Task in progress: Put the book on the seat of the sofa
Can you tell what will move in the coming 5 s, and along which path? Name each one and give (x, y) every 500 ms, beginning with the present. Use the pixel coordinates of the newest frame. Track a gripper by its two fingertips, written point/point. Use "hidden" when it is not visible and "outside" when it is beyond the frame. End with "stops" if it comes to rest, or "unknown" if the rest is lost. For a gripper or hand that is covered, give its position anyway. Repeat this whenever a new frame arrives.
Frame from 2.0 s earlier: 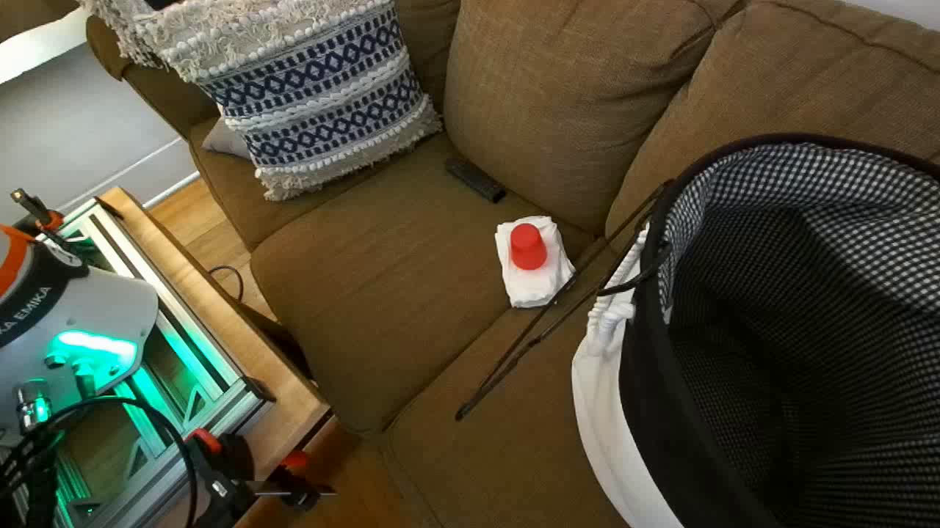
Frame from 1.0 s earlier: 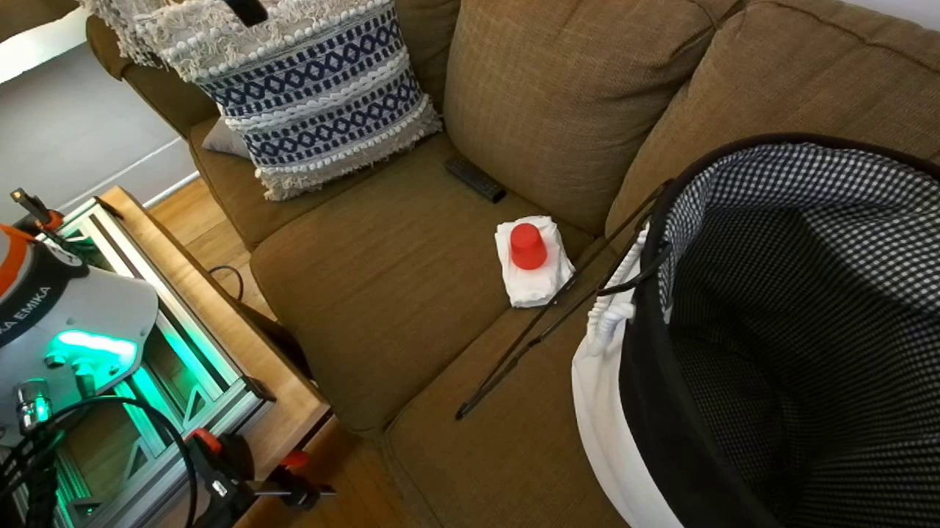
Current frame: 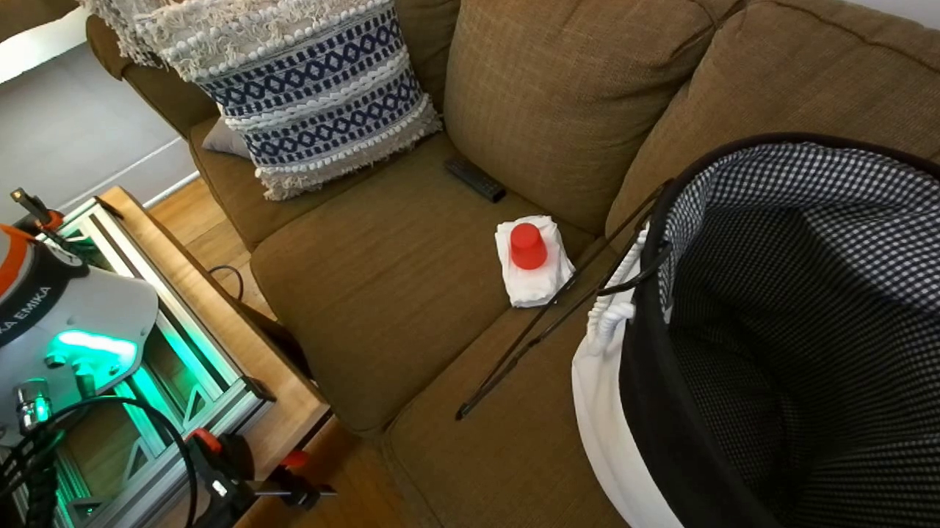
gripper: outside outside (459, 18)/outside (470, 8)/outside outside outside outside outside outside outside outside

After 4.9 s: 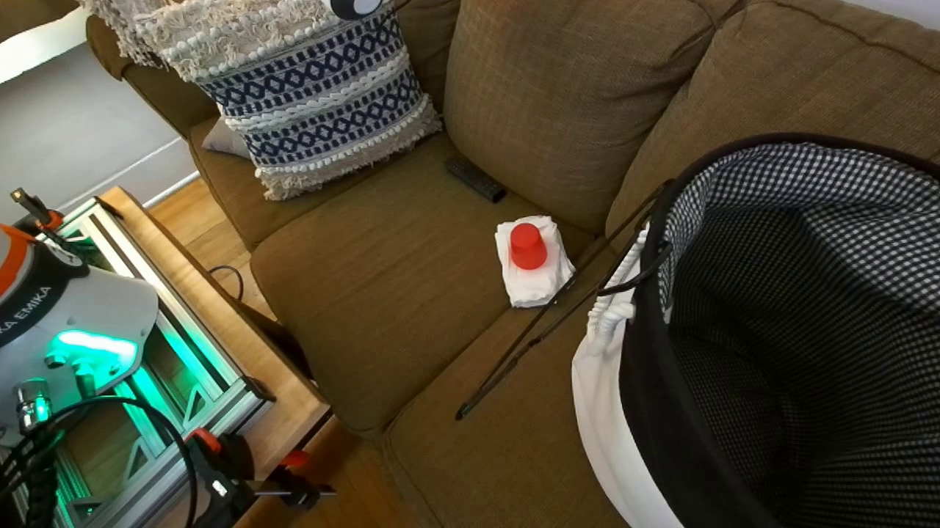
gripper: outside outside outside outside outside outside outside outside outside (431, 47)/(433, 37) (431, 42)/(433, 31)

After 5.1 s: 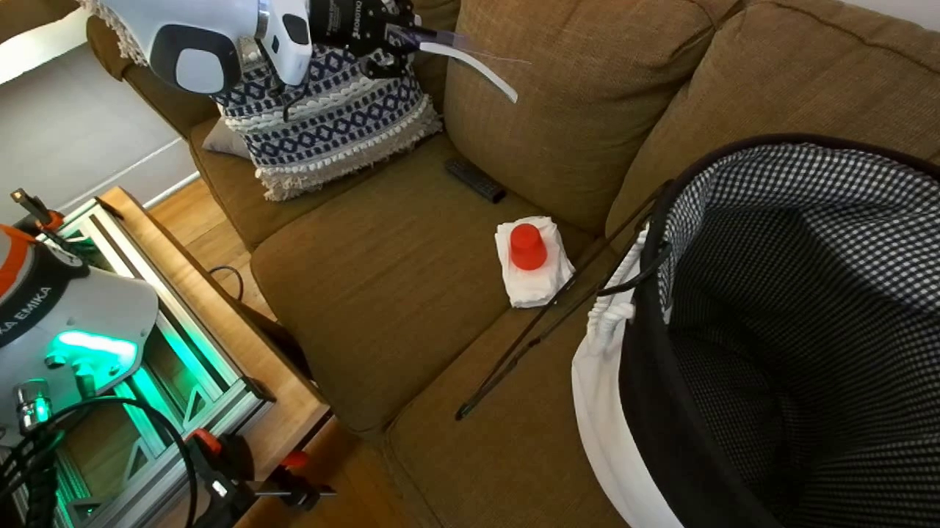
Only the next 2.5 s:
purple book: (461, 54) (433, 97) (399, 172) (393, 195) (387, 219) (383, 235)
gripper: (431, 43)/(433, 32) (408, 84)/(410, 76) (377, 156)/(380, 151) (359, 178)/(362, 172) (365, 183)/(368, 171) (385, 172)/(383, 131)

